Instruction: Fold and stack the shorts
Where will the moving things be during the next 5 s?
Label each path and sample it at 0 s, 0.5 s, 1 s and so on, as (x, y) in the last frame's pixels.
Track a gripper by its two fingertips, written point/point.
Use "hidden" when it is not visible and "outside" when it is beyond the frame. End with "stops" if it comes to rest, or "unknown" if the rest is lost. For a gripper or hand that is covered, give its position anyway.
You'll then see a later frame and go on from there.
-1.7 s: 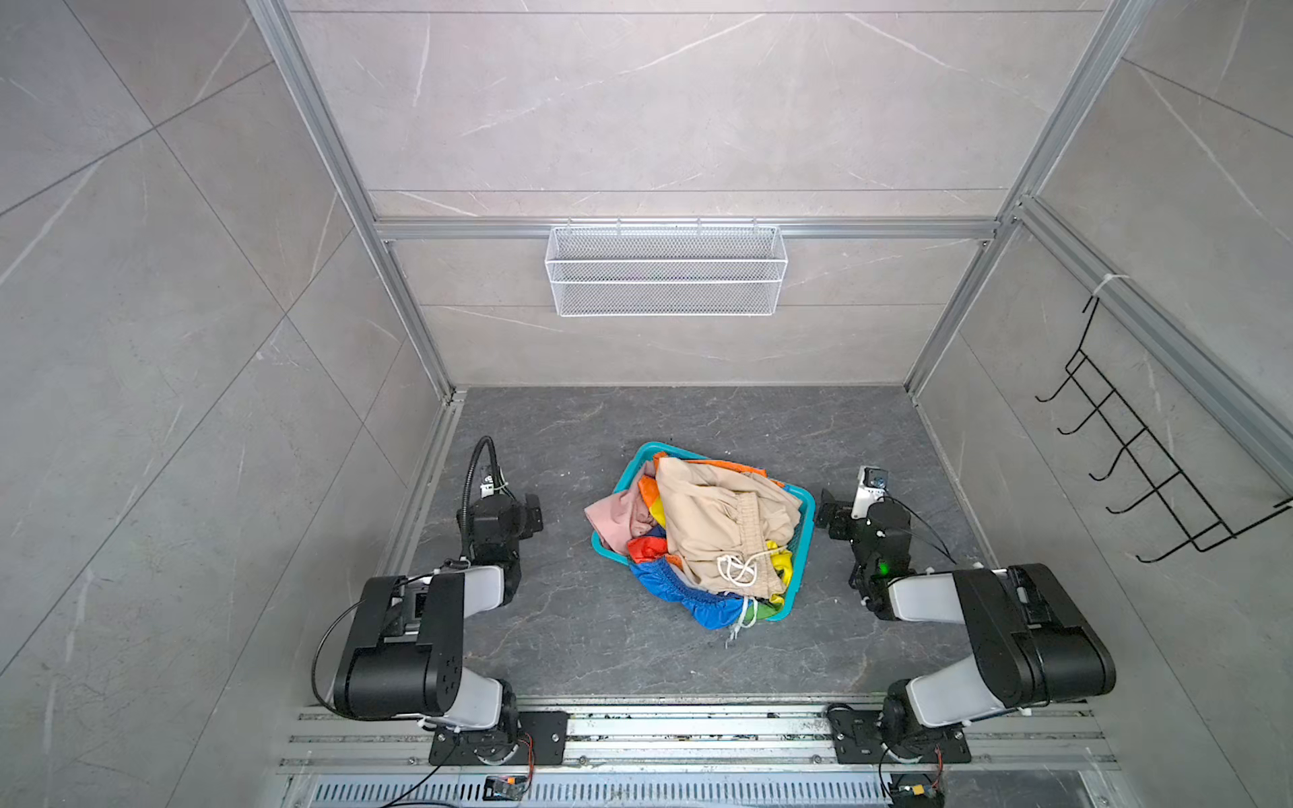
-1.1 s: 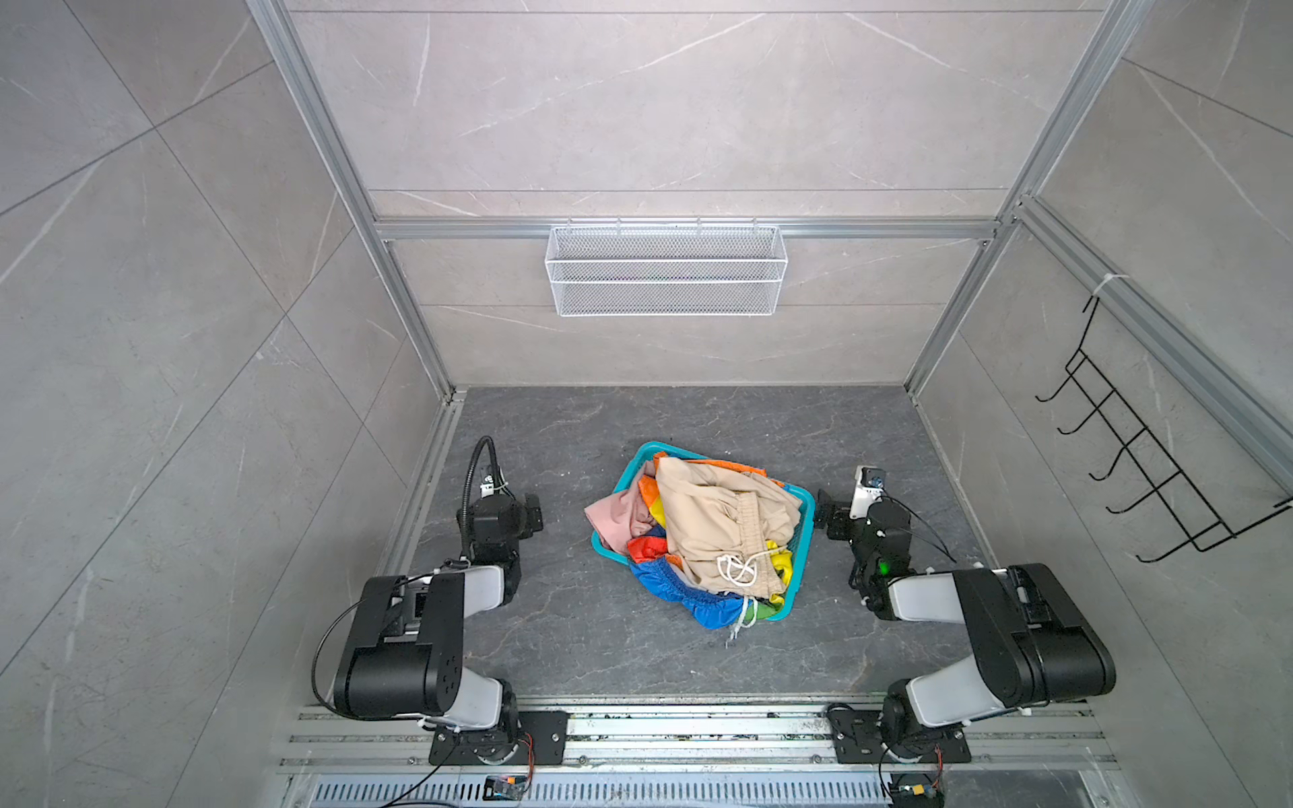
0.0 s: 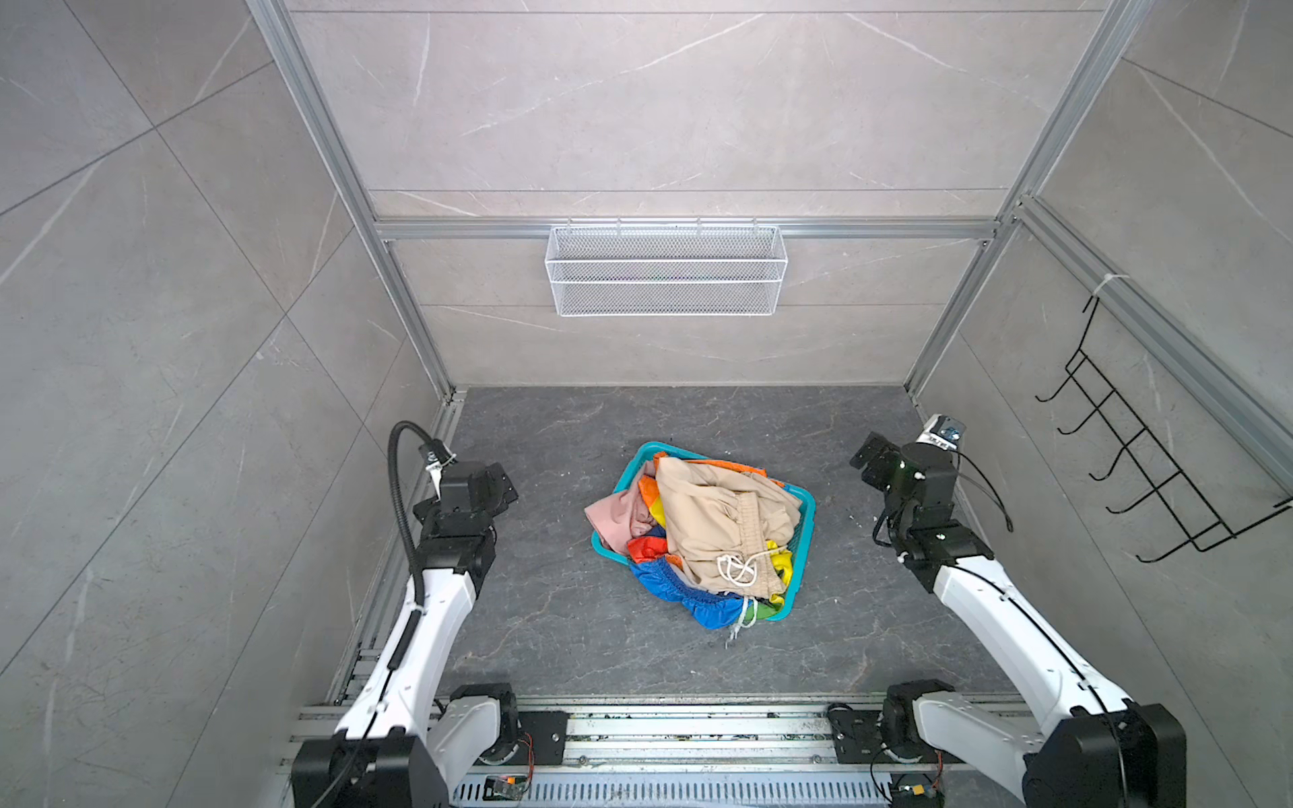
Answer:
teal laundry basket with clothes: (705, 533) (705, 533) (712, 525) (729, 503) (733, 499) (748, 494) (795, 482) (857, 457) (873, 440) (884, 442) (892, 446)
beige drawstring shorts: (725, 525) (725, 525) (733, 515) (754, 491) (760, 481) (771, 477) (811, 466) (869, 440) (890, 421) (898, 424) (902, 433)
robot's left gripper: (439, 500)/(490, 472) (495, 528)/(529, 486) (567, 569)/(598, 528) (579, 562)/(609, 522) (583, 547)/(614, 509) (583, 548)/(614, 510) (599, 554)/(631, 519) (633, 519)/(669, 485) (652, 493)/(688, 459) stops
robot's right gripper: (870, 435)/(921, 462) (793, 471)/(845, 481) (689, 544)/(740, 526) (718, 496)/(769, 491) (683, 550)/(730, 524) (698, 553)/(721, 536) (741, 497)/(752, 492) (781, 446)/(788, 443) (817, 428)/(824, 425) (821, 437)/(830, 434) (811, 430)/(864, 426)

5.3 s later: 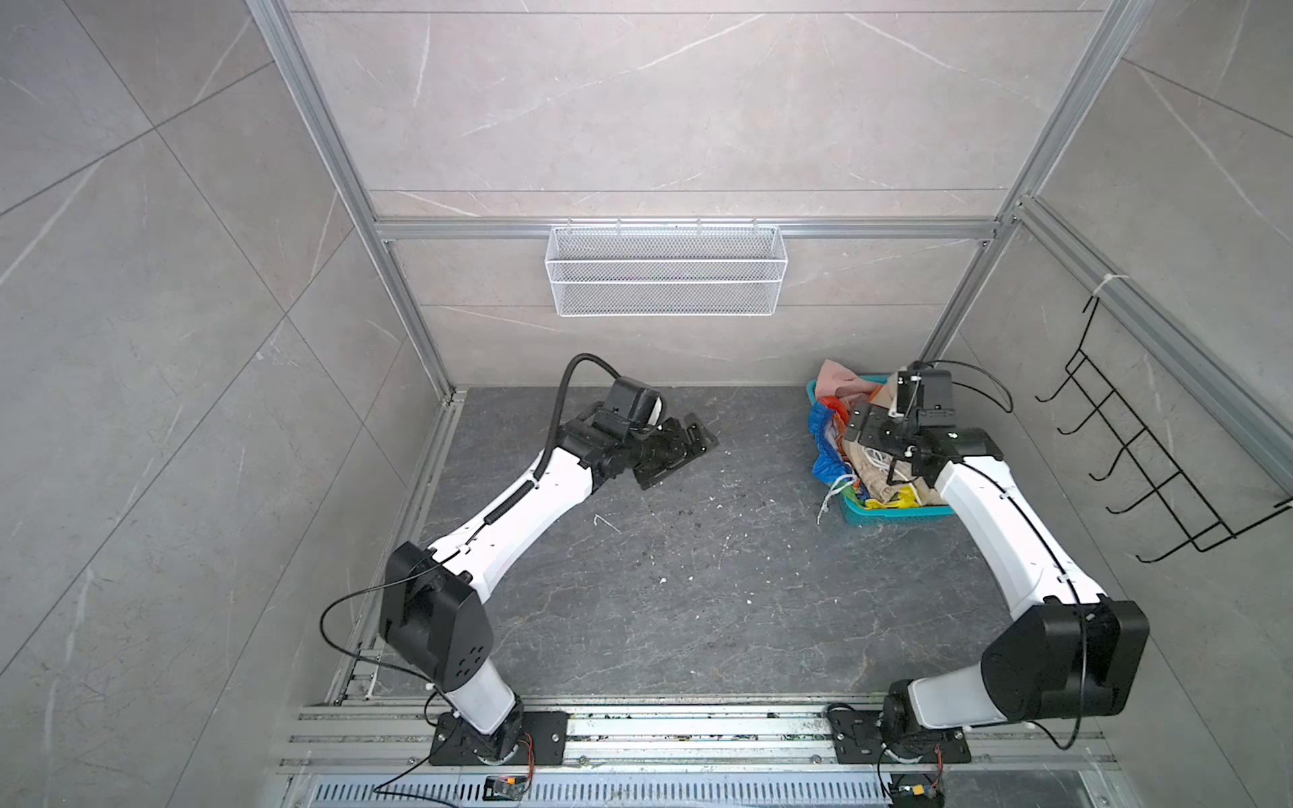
beige drawstring shorts: (901, 438) (901, 438) (902, 437) (891, 415) (796, 402) (699, 478) (700, 477) (705, 477) (707, 477) (696, 472) (665, 471)
robot's left gripper: (677, 469)/(718, 444) (696, 486)/(742, 469) (693, 489)/(739, 473) (684, 459)/(732, 443) (591, 440)/(629, 409) (584, 491)/(620, 457) (609, 521)/(644, 488) (640, 525)/(672, 503) (648, 518)/(664, 508) (642, 478)/(642, 478) (574, 492)/(574, 492)
robot's right gripper: (854, 419)/(906, 436) (859, 460)/(886, 480) (871, 473)/(876, 477) (903, 387)/(906, 390) (735, 321)/(741, 322) (694, 492)/(737, 504) (720, 535)/(764, 544) (729, 546)/(775, 554) (732, 545)/(778, 552) (741, 532)/(785, 546) (738, 509)/(773, 537)

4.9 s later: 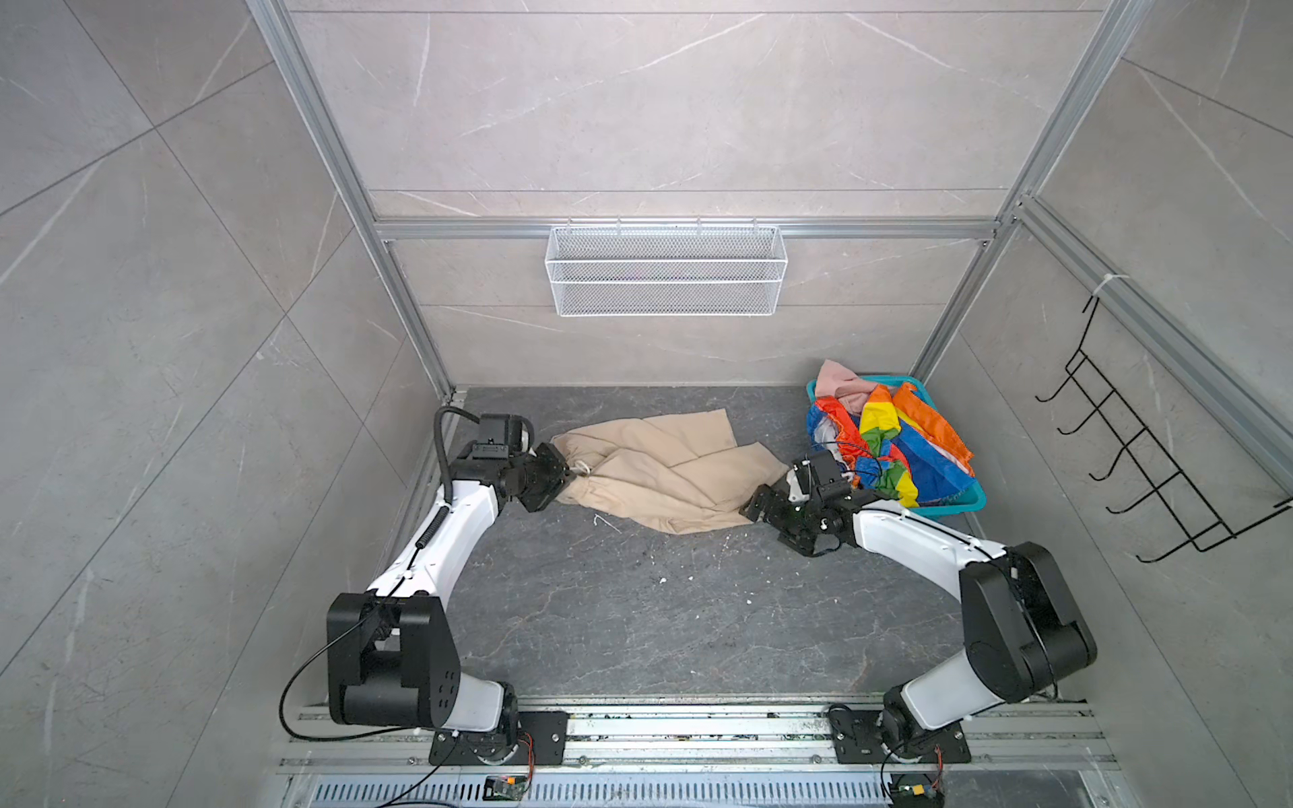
beige drawstring shorts: (667, 471) (659, 474) (650, 476) (641, 478) (653, 451) (655, 378) (657, 491) stops
robot's left gripper: (574, 476)/(574, 476) (558, 489)/(559, 489) (550, 486)/(550, 485) (530, 463)/(530, 463) (529, 438)/(529, 437) (524, 346)/(524, 346) (535, 545)/(550, 512) (562, 609)/(582, 563) (572, 581)/(581, 560) (546, 501)/(547, 500) (527, 542)/(527, 540)
robot's right gripper: (741, 511)/(778, 537) (726, 482)/(751, 512) (716, 479)/(724, 492) (744, 443)/(746, 445) (748, 392)/(749, 393) (822, 303)/(823, 304) (783, 539)/(785, 540) (770, 543)/(771, 544) (768, 538)/(770, 539) (764, 539)/(765, 540) (746, 591)/(747, 591)

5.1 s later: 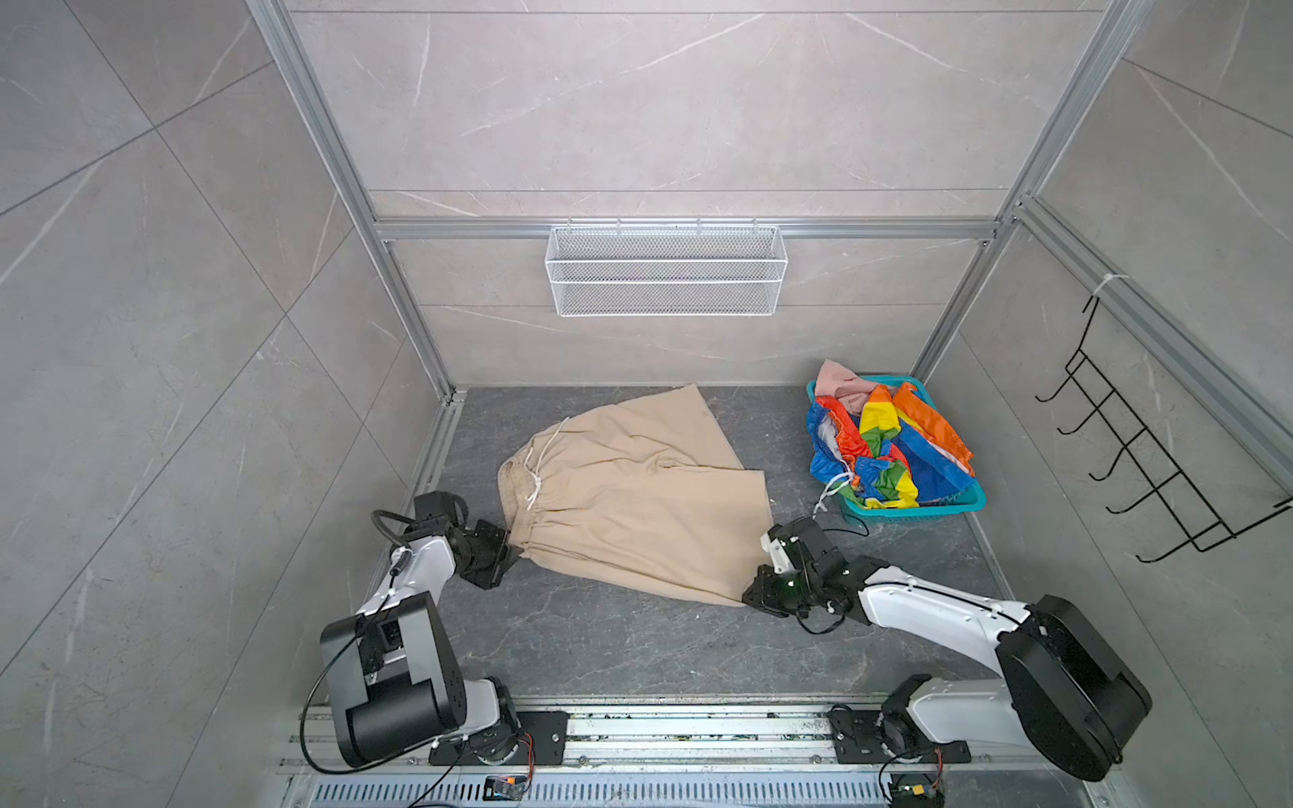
beige drawstring shorts: (638, 495) (639, 501) (643, 504) (656, 512) (671, 525) stops
robot's left gripper: (520, 552)/(521, 551) (485, 525)/(505, 484) (565, 529)/(595, 492) (595, 555)/(628, 522) (526, 453)/(559, 418) (561, 457)/(568, 420) (553, 472)/(552, 440) (546, 471)/(544, 456) (548, 450)/(548, 449) (556, 443)/(556, 442) (555, 456)/(555, 455)
robot's right gripper: (743, 599)/(747, 600) (705, 500)/(750, 505) (687, 481)/(727, 491) (733, 518)/(773, 534) (738, 497)/(779, 513) (723, 489)/(764, 504) (723, 493)/(764, 508) (724, 500)/(765, 514) (724, 500)/(765, 514) (724, 438)/(765, 451) (730, 468)/(771, 479)

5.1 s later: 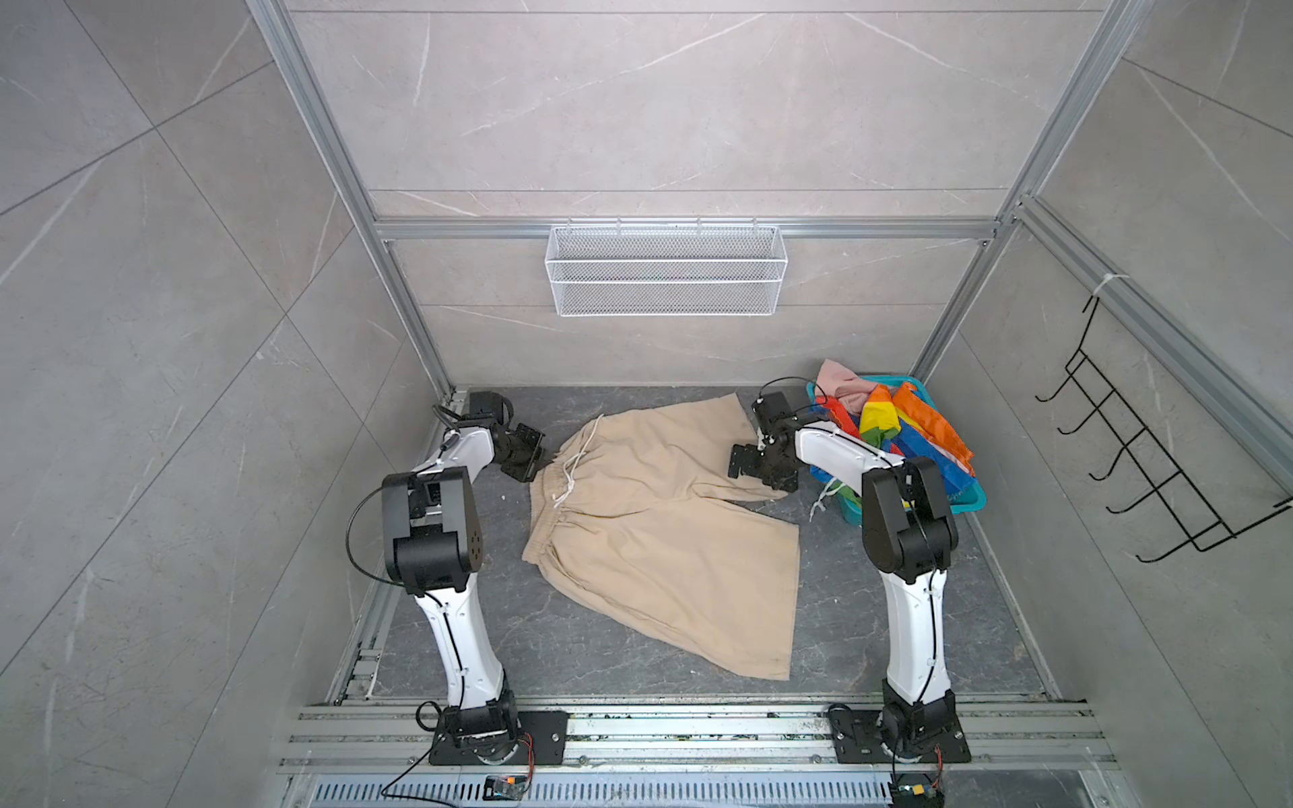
beige drawstring shorts: (671, 527) (677, 550) (677, 572) (677, 572) (676, 566) (670, 535) (665, 505) (658, 514) (652, 522) stops
robot's left gripper: (554, 458)/(555, 457) (553, 472)/(554, 472) (543, 487)/(544, 486) (544, 484)/(544, 483) (545, 487)/(545, 486) (548, 489)/(548, 488) (540, 422)/(541, 421) (529, 445)/(529, 445) (522, 505)/(522, 504) (532, 534)/(532, 533) (509, 520)/(509, 519)
robot's right gripper: (731, 475)/(773, 485) (742, 509)/(785, 519) (742, 486)/(790, 495) (727, 432)/(768, 436) (734, 439)/(763, 441) (745, 434)/(746, 434) (777, 362)/(778, 363) (778, 418)/(779, 419) (758, 593)/(760, 593) (764, 526)/(766, 526) (768, 532)/(770, 533)

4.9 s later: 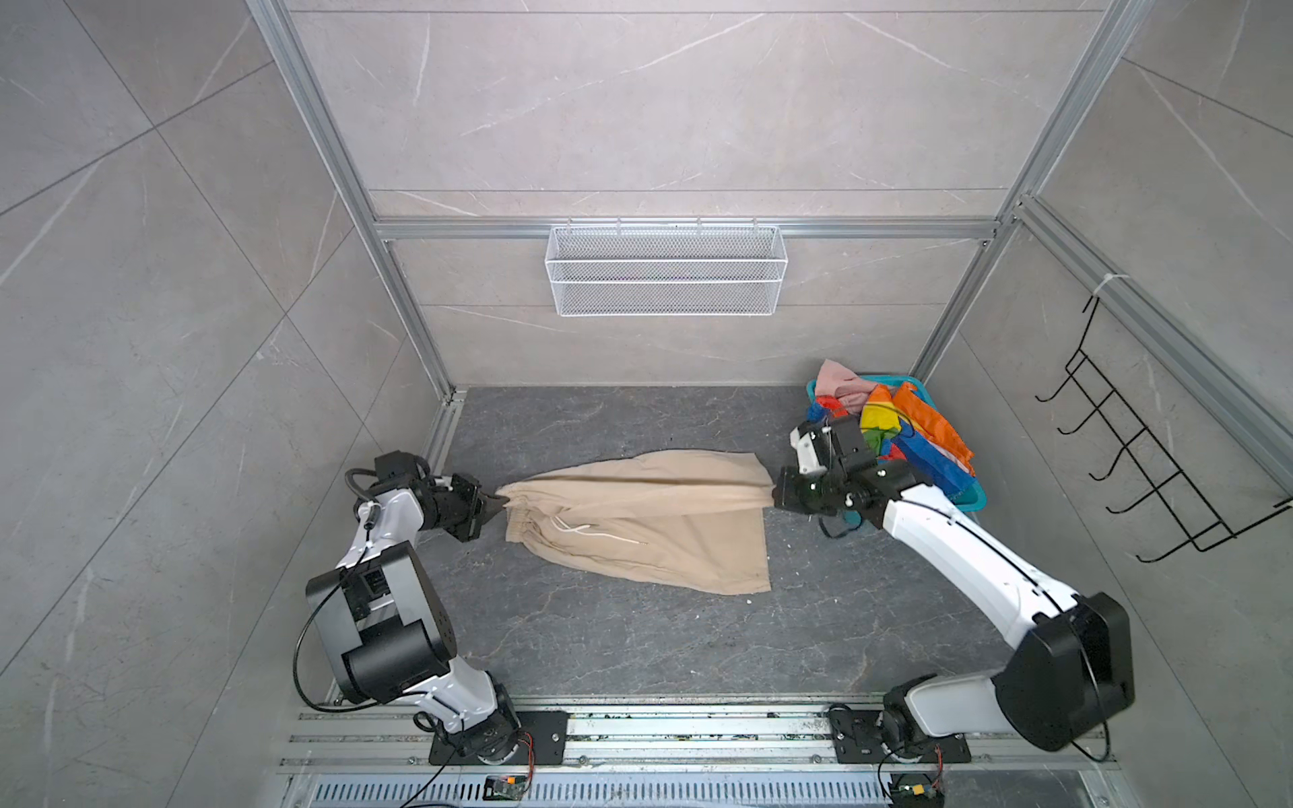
robot's left gripper: (507, 502)/(507, 501) (510, 546)/(510, 546) (483, 547)/(495, 498) (548, 568)/(563, 521) (519, 550)/(538, 504) (584, 544)/(609, 503) (546, 586)/(573, 543) (508, 549)/(544, 513) (516, 558)/(550, 529) (523, 554)/(544, 536) (535, 544)/(536, 544)
robot's right gripper: (773, 496)/(775, 496) (771, 586)/(773, 586) (714, 538)/(755, 548) (699, 584)/(740, 597) (721, 544)/(765, 555) (665, 502)/(702, 517) (688, 492)/(722, 509) (700, 471)/(735, 485) (713, 501)/(750, 516) (723, 518)/(759, 535) (727, 519)/(762, 537)

